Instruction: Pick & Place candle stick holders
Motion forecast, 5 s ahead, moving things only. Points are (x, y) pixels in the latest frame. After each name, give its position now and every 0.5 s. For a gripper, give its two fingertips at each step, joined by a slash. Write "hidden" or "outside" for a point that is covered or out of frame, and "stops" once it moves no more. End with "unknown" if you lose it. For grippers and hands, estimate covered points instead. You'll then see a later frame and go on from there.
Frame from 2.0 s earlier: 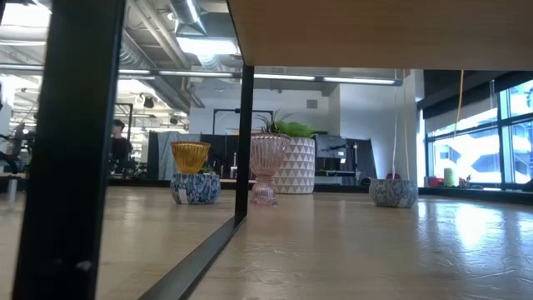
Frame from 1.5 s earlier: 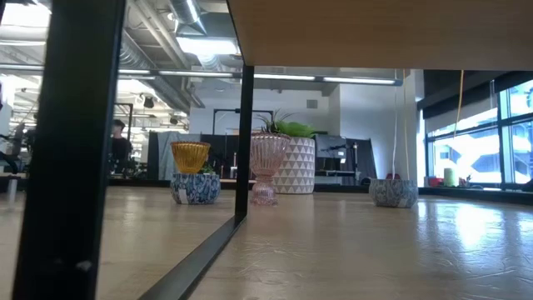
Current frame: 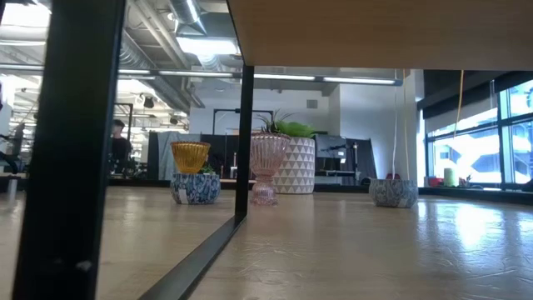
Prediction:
robot's left gripper: outside outside outside outside outside outside outside (286, 57)/(286, 57) (255, 88)/(255, 88) (213, 96)/(213, 96) (199, 83)/(199, 83)
robot's right gripper: outside outside outside outside outside outside outside (421, 8)/(425, 20) (371, 41)/(382, 50) (325, 78)/(337, 89) (299, 83)/(312, 96)

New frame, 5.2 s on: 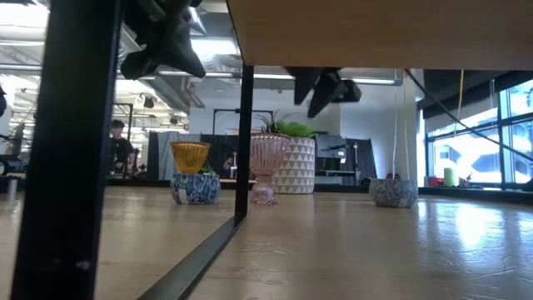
robot's left gripper: (202, 76)/(202, 75) (202, 78)/(202, 78) (202, 78)/(202, 78) (202, 77)/(202, 77) (201, 77)/(201, 77) (201, 77)/(201, 77) (201, 77)/(201, 77) (197, 85)/(197, 85) stops
robot's right gripper: (294, 99)/(307, 111) (281, 124)/(294, 136) (267, 120)/(282, 133) (270, 120)/(284, 134) (266, 119)/(280, 132) (265, 118)/(279, 132) (259, 113)/(272, 128) (270, 83)/(283, 95) (274, 115)/(289, 125) (268, 123)/(283, 133) (267, 132)/(282, 141)

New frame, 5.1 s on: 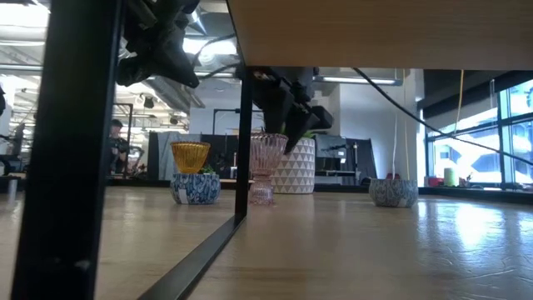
pink ribbed glass candle holder: (265, 168) (265, 168) (267, 167) (290, 133) (294, 69) hidden hidden hidden hidden hidden hidden
robot's left gripper: (195, 85)/(195, 85) (195, 85)/(195, 85) (195, 85)/(195, 85) (194, 82)/(194, 82) (194, 81)/(194, 81) (220, 24)/(220, 24) (219, 29)/(219, 29) (227, 35)/(227, 35) (231, 19)/(231, 19) (241, 33)/(241, 33) (248, 36)/(248, 36)
robot's right gripper: (266, 137)/(281, 146) (266, 143)/(279, 150) (273, 147)/(275, 148) (296, 117)/(297, 119) (303, 5)/(304, 7) outside outside outside outside outside outside

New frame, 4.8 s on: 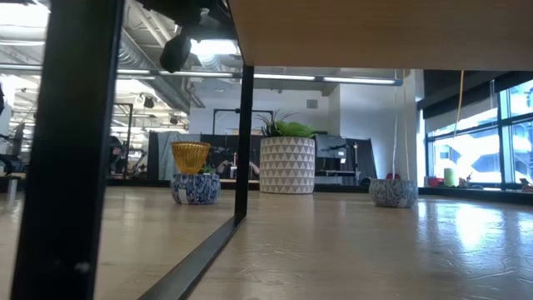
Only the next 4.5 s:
robot's left gripper: (248, 37)/(248, 36) (247, 37)/(247, 36) (247, 37)/(247, 37) (247, 37)/(247, 37) (247, 37)/(247, 37) (247, 37)/(247, 37) (249, 30)/(249, 30) (252, 27)/(252, 27) (261, 39)/(261, 39) (206, 121)/(206, 121)
robot's right gripper: outside outside outside outside outside outside outside outside outside/(359, 12) (313, 51)/(323, 64)

